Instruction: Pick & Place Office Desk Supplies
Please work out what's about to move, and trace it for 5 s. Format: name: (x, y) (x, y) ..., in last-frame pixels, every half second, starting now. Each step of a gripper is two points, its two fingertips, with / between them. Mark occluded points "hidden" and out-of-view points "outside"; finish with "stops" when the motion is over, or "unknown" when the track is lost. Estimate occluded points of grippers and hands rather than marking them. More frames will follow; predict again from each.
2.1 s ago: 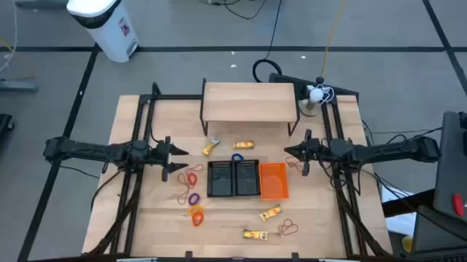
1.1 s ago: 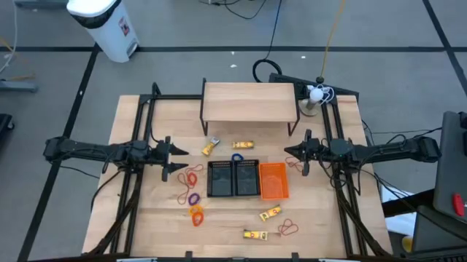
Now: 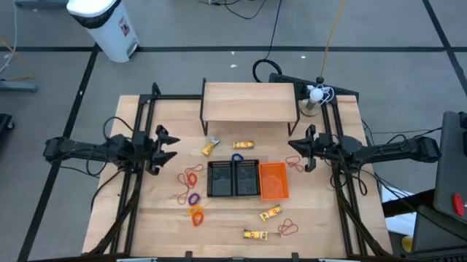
robot's left gripper: (180, 141)/(177, 153) (189, 137)/(189, 149) (193, 157)/(195, 166) (190, 163)/(194, 171) (188, 174)/(194, 181) (186, 179)/(192, 187) (189, 180)/(193, 185) (186, 182)/(190, 187) (184, 179)/(189, 186) (185, 180)/(189, 185) (185, 184)/(186, 185)

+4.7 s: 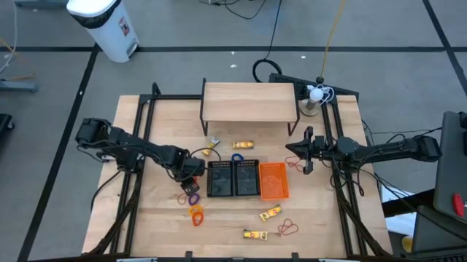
red-orange coiled hair tie: (193, 178) (195, 178) (197, 178) (207, 175) (219, 172) (226, 170) (224, 172) (222, 179) (225, 186) stops
robot's left gripper: (184, 182)/(188, 186) (186, 185)/(186, 185) (189, 183)/(189, 183) (194, 175)/(194, 175) (211, 171)/(211, 171) (225, 174)/(225, 174) (214, 171)/(214, 171) (212, 175)/(213, 177) (205, 178)/(206, 182) (185, 184)/(187, 188) (173, 169)/(176, 173)

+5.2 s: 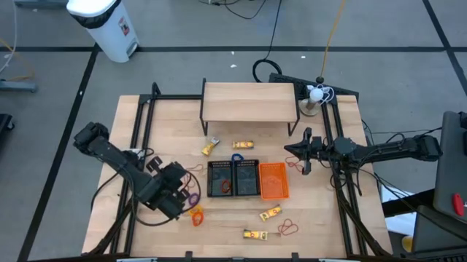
red rubber band: (294, 164) (294, 164) hidden hidden hidden hidden (294, 164) (294, 164) (294, 164) (293, 157) (292, 149)
robot's right gripper: (284, 149)/(284, 149) (281, 153)/(281, 153) (292, 157)/(292, 157) (297, 167)/(297, 167) (297, 169)/(298, 163) (296, 170)/(299, 160) (295, 170)/(298, 161) (297, 171)/(300, 164) (299, 168)/(299, 168) (301, 166)/(301, 166) (297, 154)/(297, 154)

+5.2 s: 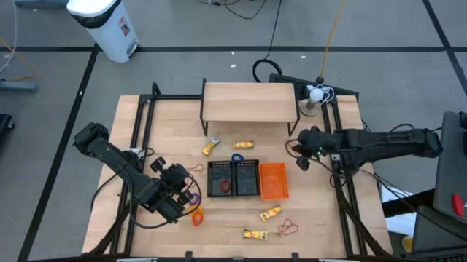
red rubber band: (291, 146) (284, 155) (279, 172) (276, 176) (274, 179) (272, 180) stops
robot's left gripper: (181, 170)/(184, 174) (181, 170)/(184, 174) (183, 165)/(186, 169) (200, 161)/(202, 165) (205, 158)/(207, 162) (205, 158)/(207, 162) (205, 158)/(207, 162) (205, 158)/(207, 162) (219, 155)/(221, 160) (221, 144)/(223, 149) (221, 147)/(223, 151)
robot's right gripper: (292, 148)/(292, 148) (282, 154)/(282, 154) (281, 174)/(281, 174) (277, 176)/(277, 176) (276, 178)/(276, 178) (275, 179)/(275, 178) (275, 179)/(275, 177) (272, 180)/(271, 176) (273, 162)/(273, 157) (275, 137)/(277, 133) (271, 140)/(272, 137)

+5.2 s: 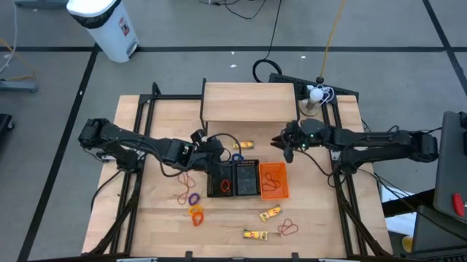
robot's left gripper: (221, 147)/(223, 151) (221, 148)/(223, 153) (220, 154)/(222, 158) stops
robot's right gripper: (270, 144)/(271, 140) (261, 143)/(262, 140) (261, 143)/(262, 139) (255, 144)/(255, 141) (254, 148)/(255, 145) (252, 152)/(252, 148) (250, 149)/(250, 145) (250, 146)/(250, 142) (249, 147)/(250, 143) (259, 160)/(258, 156) (274, 210)/(272, 206)

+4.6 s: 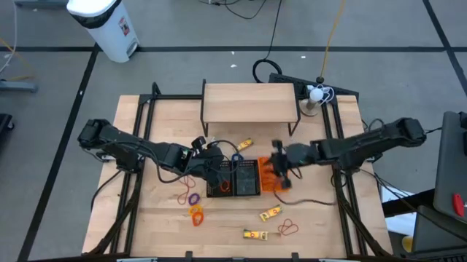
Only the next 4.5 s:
yellow glue tube: (271, 213) (271, 213) (271, 213) (271, 213) (271, 213) (271, 213) (270, 213) (269, 214) (270, 210) (265, 195)
robot's right gripper: (262, 172)/(261, 168) (275, 213)/(273, 209) (275, 218)/(272, 212) (275, 220)/(270, 208) (275, 218)/(270, 207) (274, 219)/(270, 208) (274, 219)/(271, 210) (273, 215)/(272, 212) (273, 214)/(272, 211) (267, 198)/(266, 195)

